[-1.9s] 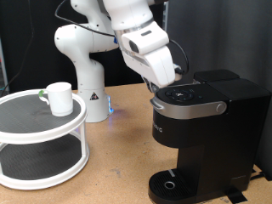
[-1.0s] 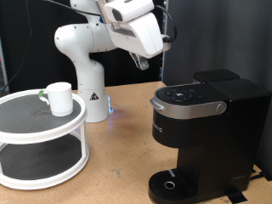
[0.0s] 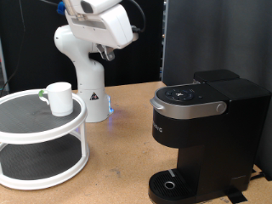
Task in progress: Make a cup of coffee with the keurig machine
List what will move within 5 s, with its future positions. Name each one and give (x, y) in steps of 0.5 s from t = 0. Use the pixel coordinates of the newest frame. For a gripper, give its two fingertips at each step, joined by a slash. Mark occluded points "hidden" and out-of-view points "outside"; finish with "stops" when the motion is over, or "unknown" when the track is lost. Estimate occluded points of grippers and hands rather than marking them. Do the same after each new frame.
gripper: (114, 63)/(114, 63) (109, 61)/(109, 61) (85, 49)/(85, 49) (76, 56)/(76, 56) (63, 49)/(63, 49) (61, 48)/(61, 48) (50, 44)/(50, 44) (52, 45)/(52, 45) (49, 44)/(49, 44) (41, 40)/(41, 40) (38, 40)/(38, 39)

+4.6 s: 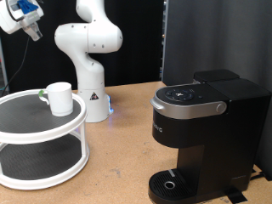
gripper: (40, 40)/(40, 40) (38, 40)/(38, 40) (38, 40)/(38, 40) (40, 47)/(40, 47) (38, 57)/(38, 57) (39, 65)/(39, 65) (41, 72)/(41, 72) (40, 78)/(45, 73) (35, 84)/(44, 75) (35, 87)/(44, 78) (40, 92)/(47, 81)

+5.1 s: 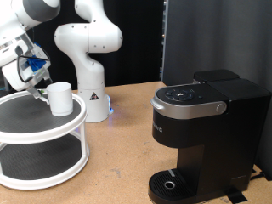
white mug with green-marked handle: (59, 99) (59, 99) (59, 99) (59, 99) (59, 99) (59, 96) (61, 87) (64, 74) (69, 72) (85, 75) (102, 79)
gripper: (40, 93)/(48, 82) (40, 96)/(50, 86) (41, 98)/(52, 87) (41, 100)/(52, 89) (41, 100)/(52, 89) (45, 97)/(49, 92) (47, 94)/(48, 93) (49, 80)/(50, 79) (51, 68)/(51, 67) (57, 69)/(58, 69) (77, 72)/(79, 71)

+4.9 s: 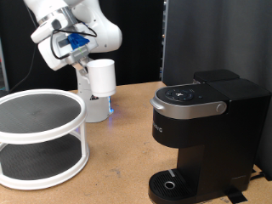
white mug with green-marked handle: (101, 78) (106, 83) (110, 88) (116, 100) (125, 119) (124, 135) (119, 147) (119, 151) (124, 151) (131, 153) (140, 158)
gripper: (73, 72)/(74, 71) (90, 75)/(91, 74) (96, 80)/(97, 79) (98, 84)/(99, 83) (106, 99)/(107, 98) (113, 119)/(114, 118) (110, 134)/(111, 133) (106, 142)/(107, 141) (107, 145)/(108, 144) (114, 144)/(115, 143) (121, 147)/(122, 146)

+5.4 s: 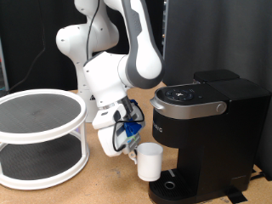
white mug with green-marked handle: (148, 161) (157, 163) (163, 163) (163, 169) (162, 173) stops
gripper: (127, 152)/(128, 151) (138, 155)/(138, 154) (145, 156)/(146, 155) (149, 156)/(150, 155) (147, 159)/(151, 153) (144, 162)/(152, 148) (136, 153)/(143, 137) (126, 138)/(134, 124) (127, 133)/(135, 118) (127, 110)/(136, 96) (128, 84)/(137, 72)

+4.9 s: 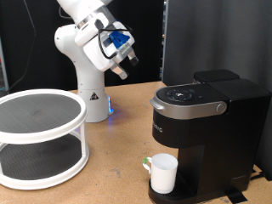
gripper: (128, 89)/(138, 76) (127, 77)/(135, 66) (132, 71)/(141, 59) (149, 53)/(155, 45) (157, 51)/(159, 42) (161, 40)/(158, 36) (171, 35)/(170, 29) (183, 44)/(180, 37) (189, 44)/(186, 37) (191, 48)/(188, 40) (192, 60)/(188, 51)

